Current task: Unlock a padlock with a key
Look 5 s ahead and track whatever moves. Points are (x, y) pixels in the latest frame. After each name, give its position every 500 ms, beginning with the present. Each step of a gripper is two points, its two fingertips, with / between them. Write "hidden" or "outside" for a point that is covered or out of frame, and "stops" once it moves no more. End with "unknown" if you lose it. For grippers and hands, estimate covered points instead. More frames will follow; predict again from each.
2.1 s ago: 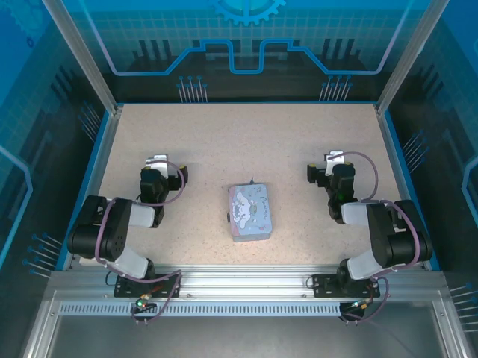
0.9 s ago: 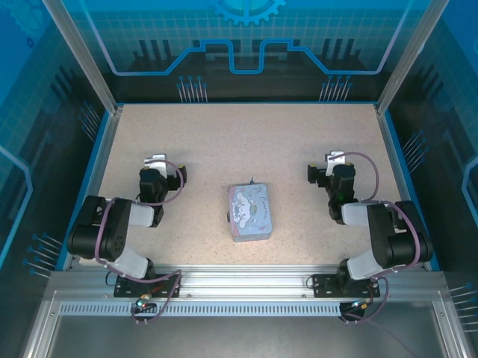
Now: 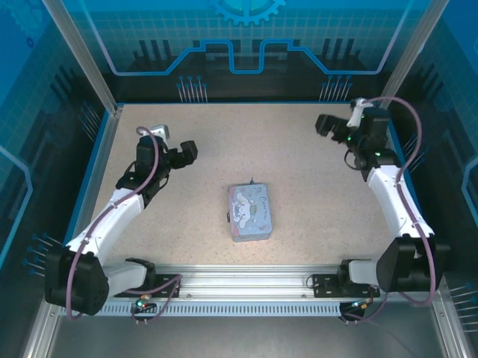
light blue cartoon tin box: (249, 213) (249, 213) (238, 212) (224, 210) (216, 210) (216, 210) (216, 203) (217, 189) (214, 181) stops
small padlock: (229, 217) (229, 217) (220, 221) (209, 225) (203, 228) hidden hidden hidden hidden (216, 201) (216, 201)
robot's left gripper: (162, 149)/(188, 143) (189, 194)/(212, 188) (188, 204)/(209, 193) (181, 203)/(201, 190) (188, 208)/(209, 196) (200, 228)/(222, 217) (216, 222)/(237, 210) (219, 199)/(238, 185) (216, 188)/(234, 175) (195, 183)/(213, 168) (192, 184)/(209, 168)
robot's right gripper: (325, 117)/(350, 126) (274, 192)/(297, 197) (240, 191)/(263, 195) (193, 167)/(211, 178) (229, 156)/(247, 168) (242, 165)/(262, 176) (254, 170)/(274, 181) (256, 175)/(277, 185) (260, 175)/(280, 179) (255, 180)/(264, 179) (251, 184)/(260, 182)

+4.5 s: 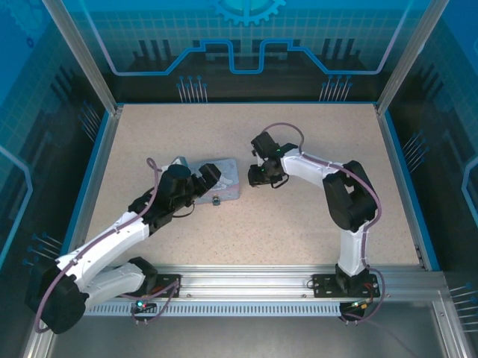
small keys on a ring: (254, 183) hidden hidden hidden hidden hidden hidden hidden (278, 211) hidden hidden
robot's left gripper: (196, 183)/(213, 168) (192, 184)/(209, 168) (191, 183)/(208, 167) (192, 183)/(209, 167) (193, 184)/(210, 168) (194, 184)/(210, 168) (200, 186)/(218, 171) (211, 185)/(229, 171) stops
robot's right gripper: (256, 179)/(265, 179) (251, 183)/(260, 182) (251, 185)/(259, 183) (251, 185)/(259, 183) (252, 183)/(257, 182) (256, 179)/(256, 179) (269, 177)/(269, 177) (276, 196)/(278, 196) (277, 205)/(289, 205) (275, 209)/(286, 209) (271, 212)/(282, 211)

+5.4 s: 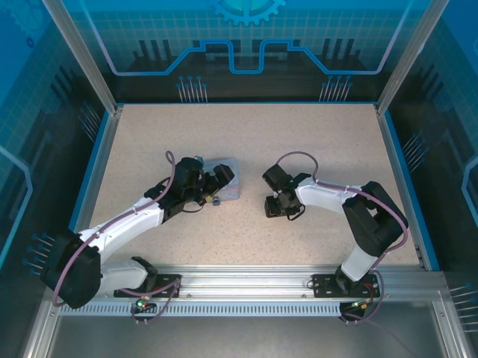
robot's left gripper: (212, 186)/(229, 172) (212, 186)/(230, 171) (212, 187)/(229, 172) (212, 187)/(229, 172) (213, 185)/(230, 171) (213, 185)/(230, 171) (213, 185)/(230, 170) (213, 185)/(230, 170) (213, 185)/(230, 170) (213, 185)/(230, 170) (230, 186)/(244, 176)
robot's right gripper: (273, 210)/(284, 210) (259, 203)/(269, 202) (272, 197)/(282, 197) (273, 201)/(283, 200) (269, 209)/(279, 208) (273, 212)/(284, 210) (277, 215)/(286, 212) (276, 215)/(283, 213) (279, 213)/(279, 213) (278, 209)/(278, 209) (276, 195)/(276, 195)

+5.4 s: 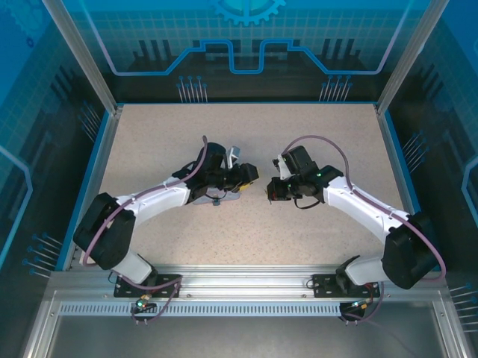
small keys on a ring: (268, 195) (267, 194) (267, 193) (266, 182) (264, 163) (262, 147) stops
robot's left gripper: (251, 178)/(259, 173) (260, 182)/(264, 180) (264, 182)/(266, 181) (264, 179)/(265, 179) (259, 149)/(260, 149) (256, 136)/(256, 135) stops
robot's right gripper: (272, 191)/(272, 191) (270, 190)/(270, 190) (270, 189)/(270, 189) (275, 178)/(292, 183) (285, 147)/(296, 163) (271, 136)/(275, 145) (267, 139)/(269, 143) (265, 142)/(267, 145) stops

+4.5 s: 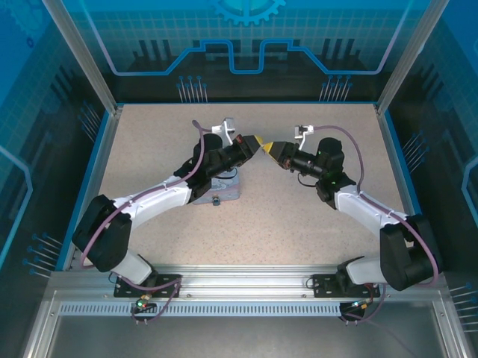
small keys on a ring: (263, 148) (263, 148) (263, 148) (264, 148) (265, 148) (265, 150) (265, 149) (267, 152) (270, 168) (276, 187) (279, 186)
robot's left gripper: (258, 136)/(258, 136) (259, 136)/(259, 136) (259, 135)/(259, 135) (260, 136)/(260, 135) (261, 136)/(261, 136) (261, 136)/(261, 136) (261, 137)/(262, 136) (250, 140)/(259, 132) (196, 160)/(216, 148) (180, 191)/(202, 180) (188, 188)/(209, 176)
robot's right gripper: (267, 144)/(268, 146) (267, 144)/(268, 145) (267, 144)/(268, 145) (268, 144)/(268, 145) (269, 143)/(270, 145) (270, 143)/(271, 144) (271, 144)/(271, 144) (273, 146)/(273, 146) (276, 163)/(276, 163) (282, 185)/(282, 185) (285, 183)/(285, 183)

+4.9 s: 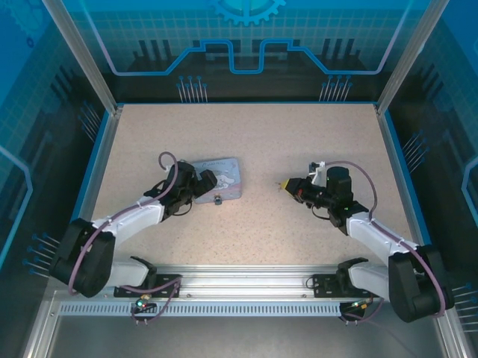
light blue cartoon tin box: (216, 181) (229, 176) (240, 171) (244, 169) (245, 169) (246, 167) (248, 163) (249, 162) (251, 160) stops
small padlock: (218, 201) (232, 195) (242, 191) (246, 189) (246, 189) (247, 187) (250, 185) (252, 183) (255, 181) (256, 180) hidden
small keys on a ring: (279, 186) (282, 186) (284, 189) (284, 180) (276, 149) (265, 134) (255, 137) (255, 140) (254, 143) stops
robot's left gripper: (188, 187)/(209, 176) (206, 179)/(226, 168) (214, 175)/(235, 165) (219, 190)/(241, 188) (233, 191)/(255, 195) (237, 184)/(259, 189) (245, 181)/(266, 186) (249, 178)/(269, 179) (250, 176)/(269, 175) (250, 176)/(270, 176) (253, 175)/(267, 176)
robot's right gripper: (285, 183)/(285, 183) (287, 183)/(288, 184) (290, 188)/(290, 188) (290, 180)/(290, 180) (283, 144)/(283, 144) (268, 128)/(268, 128) (259, 135)/(259, 136) (258, 141)/(258, 141) stops

